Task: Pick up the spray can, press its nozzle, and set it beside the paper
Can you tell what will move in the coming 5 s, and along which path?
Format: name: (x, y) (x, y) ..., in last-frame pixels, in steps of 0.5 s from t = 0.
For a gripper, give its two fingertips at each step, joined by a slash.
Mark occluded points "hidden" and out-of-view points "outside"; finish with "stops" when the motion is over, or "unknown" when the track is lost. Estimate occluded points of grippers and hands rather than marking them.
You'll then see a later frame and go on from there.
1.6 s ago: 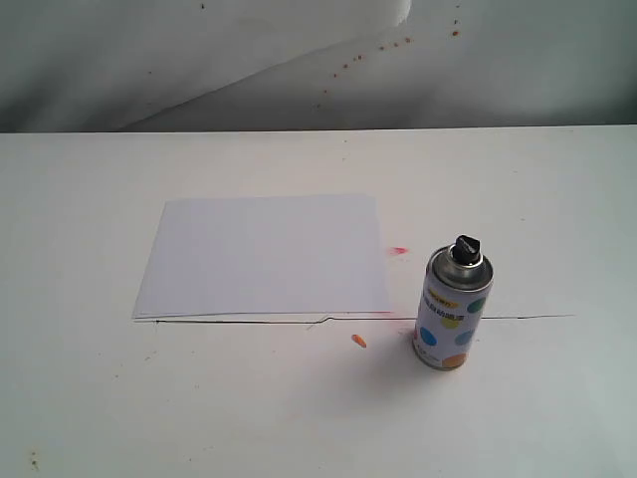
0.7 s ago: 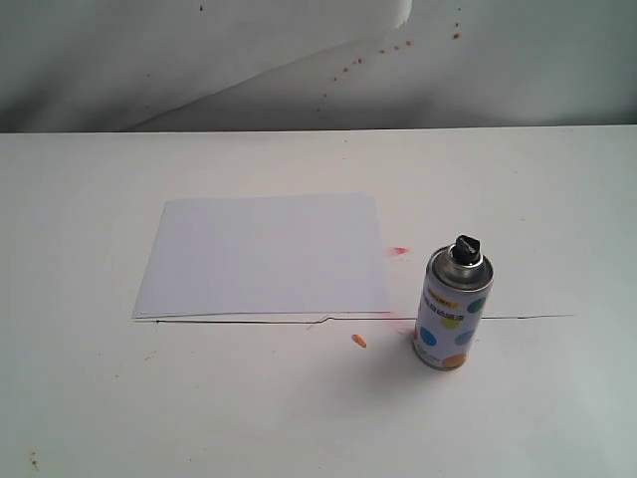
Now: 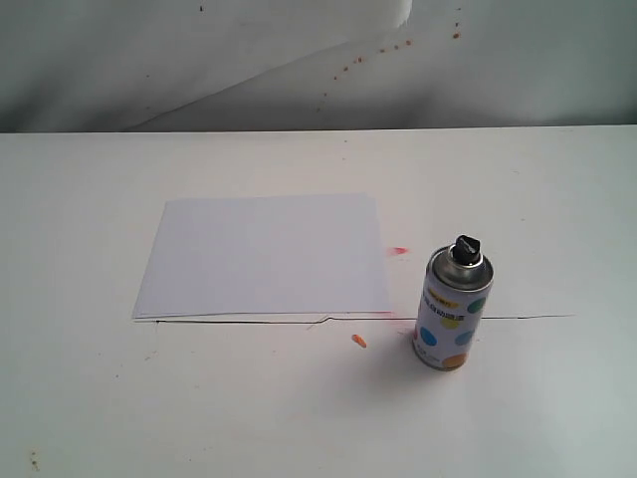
right gripper: outside outside outside outside outside (587, 356)/(610, 299) (549, 351)/(586, 315) (498, 348)/(562, 329) (471, 348)/(544, 322) (448, 343)/(509, 313) (432, 341)/(488, 306)

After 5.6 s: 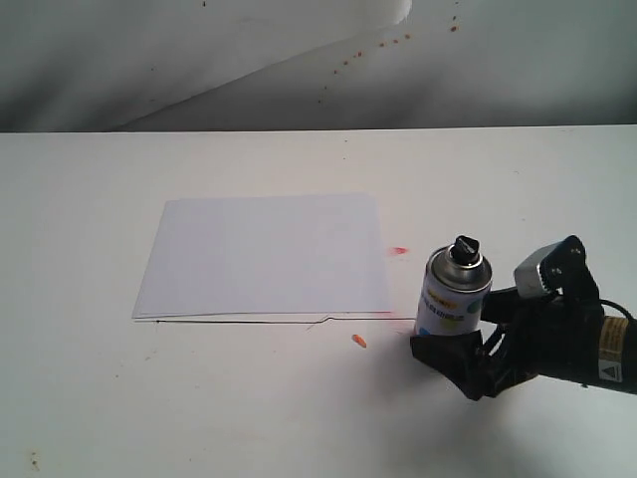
spray can with colored dots: (452, 308) (452, 308) (452, 308) (452, 308) (452, 308) (452, 308) (452, 308) (452, 308) (452, 308) (453, 302) (454, 295)
right gripper: (411, 345)/(468, 304) (414, 326)/(471, 289) (408, 329)/(466, 292) (406, 320)/(466, 284) (406, 319)/(466, 283) (406, 319)/(466, 283) (405, 330)/(464, 292) (403, 329)/(462, 292) (399, 326)/(457, 291) (403, 317)/(457, 286) (409, 307)/(458, 282)

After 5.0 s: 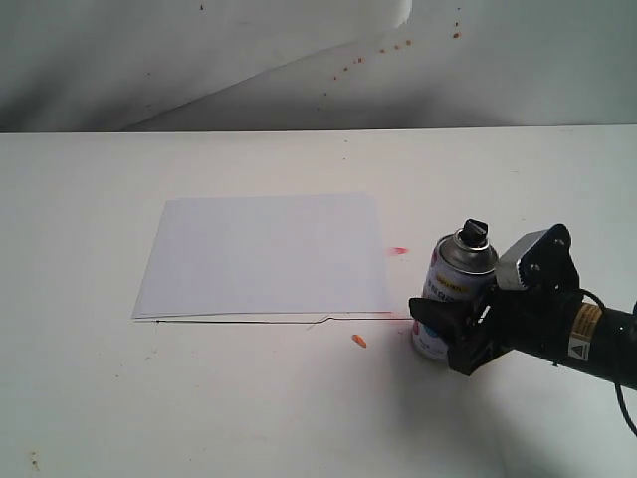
spray can with colored dots: (454, 295) (462, 262) (451, 236) (428, 213) (404, 191) (403, 187) (410, 183) (406, 177) (409, 168) (393, 168) (360, 187)
right gripper: (409, 307)/(458, 282) (419, 277)/(462, 255) (412, 253)/(452, 232) (394, 234)/(432, 211) (376, 215)/(412, 190) (379, 211)/(412, 185) (387, 207)/(417, 180) (382, 201)/(413, 174) (387, 192)/(416, 165) (375, 189)/(401, 164) (343, 204)/(369, 180)

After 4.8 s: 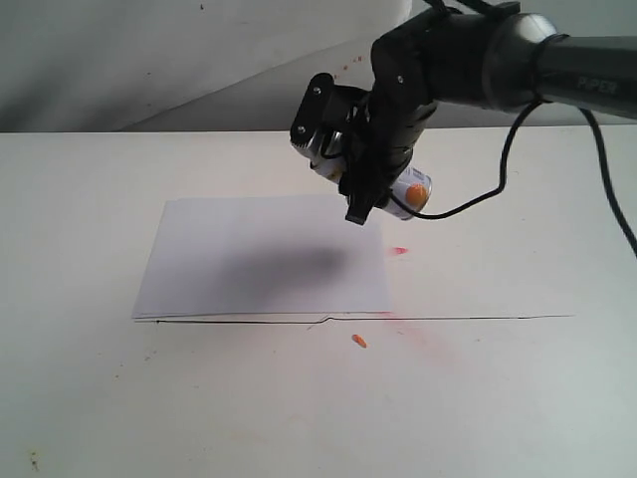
spray can with colored dots: (368, 175) (348, 204) (338, 202) (337, 201) (337, 201) (338, 202) (340, 205) (349, 207) (349, 205) (349, 206) (351, 216)
right gripper: (351, 193)/(377, 169) (330, 219)/(356, 196) (323, 218)/(347, 194) (322, 218)/(346, 194) (322, 218)/(346, 194) (323, 219)/(347, 195) (326, 222)/(349, 198) (340, 229)/(355, 200) (341, 228)/(355, 198) (342, 229)/(356, 199) (347, 239)/(358, 208)
left gripper: outside outside outside outside outside (74, 97)/(73, 86) (161, 137)/(163, 127) (226, 152)/(229, 142) (248, 176)/(252, 166) (260, 192)/(264, 182) (260, 192)/(264, 182)

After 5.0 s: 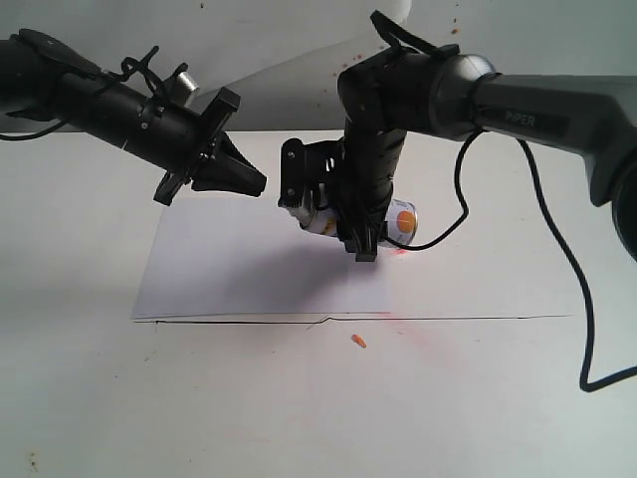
spray can with colored dots: (351, 216) (351, 216) (356, 217) (357, 217) (355, 217) (365, 207) (407, 156) (462, 105) (515, 100) (567, 96) (516, 140)
right gripper: (347, 239)/(358, 208) (347, 239)/(358, 208) (351, 240)/(362, 209) (351, 240)/(362, 209) (351, 241)/(362, 209) (358, 229)/(372, 199) (385, 179)/(413, 149) (424, 127)/(465, 101) (468, 116)/(514, 99) (512, 105)/(562, 98) (470, 146)/(517, 136)
left gripper: (260, 192)/(264, 182) (275, 202)/(280, 193) (280, 216)/(284, 206) (282, 213)/(286, 203) (277, 223)/(281, 214) (210, 194)/(215, 183) (142, 151)/(145, 140) outside outside outside outside

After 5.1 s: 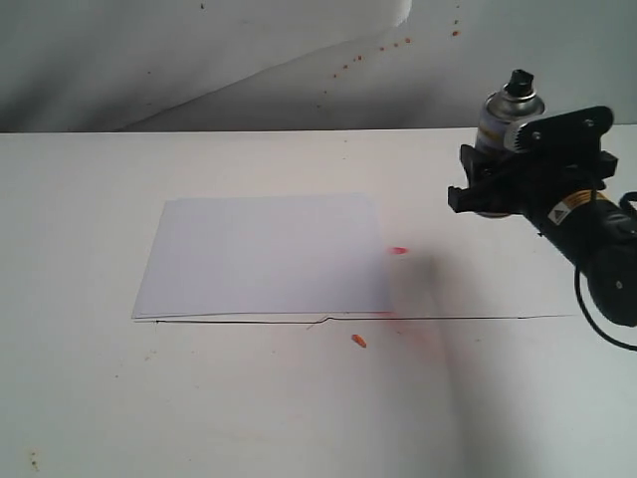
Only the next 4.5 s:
spray can with colored dots: (506, 148) (443, 160) (429, 174) (429, 181) stops
right gripper: (462, 154)/(508, 143) (407, 167)/(448, 154) (391, 179)/(433, 165) (389, 178)/(432, 165) (401, 138)/(444, 120) (457, 20)/(482, 3) outside outside outside outside

